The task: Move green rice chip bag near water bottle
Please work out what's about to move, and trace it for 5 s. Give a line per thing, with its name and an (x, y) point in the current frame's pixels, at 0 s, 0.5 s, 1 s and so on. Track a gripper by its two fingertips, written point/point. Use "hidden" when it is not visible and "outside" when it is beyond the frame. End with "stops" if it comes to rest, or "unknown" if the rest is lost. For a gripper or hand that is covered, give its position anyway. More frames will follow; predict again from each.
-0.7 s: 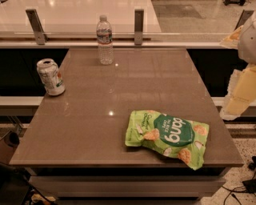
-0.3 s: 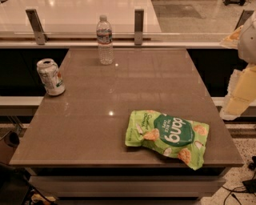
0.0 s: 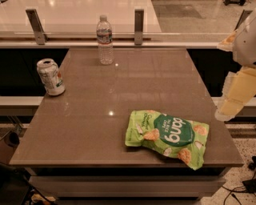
green rice chip bag: (168, 137) (168, 137) (168, 137) (168, 137) (168, 137) (167, 137) (166, 137) (166, 137) (166, 138) (167, 135) (172, 127)
robot gripper with yellow fingers: (222, 117)/(218, 46) (197, 128)/(197, 66) (181, 139)/(183, 81) (170, 151)/(174, 93) (159, 163)/(164, 106) (149, 165)/(156, 110) (148, 163)/(154, 111) (147, 162)/(153, 114) (148, 155)/(153, 125) (150, 146)/(153, 133) (155, 136)/(158, 127)

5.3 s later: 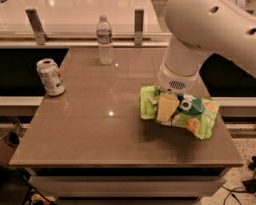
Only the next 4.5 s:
green rice chip bag: (180, 110) (184, 89) (184, 72) (173, 58) (164, 49) (156, 44) (153, 46) (151, 47) (151, 48) (149, 50)
robot gripper with yellow fingers: (162, 119)/(164, 110) (166, 98)/(169, 90) (166, 80)/(168, 72) (158, 66)/(158, 57) (150, 57)/(150, 48) (143, 52)/(143, 44) (140, 52)/(140, 44) (138, 53)/(138, 46) (137, 54)/(138, 46) (136, 55)/(136, 48)

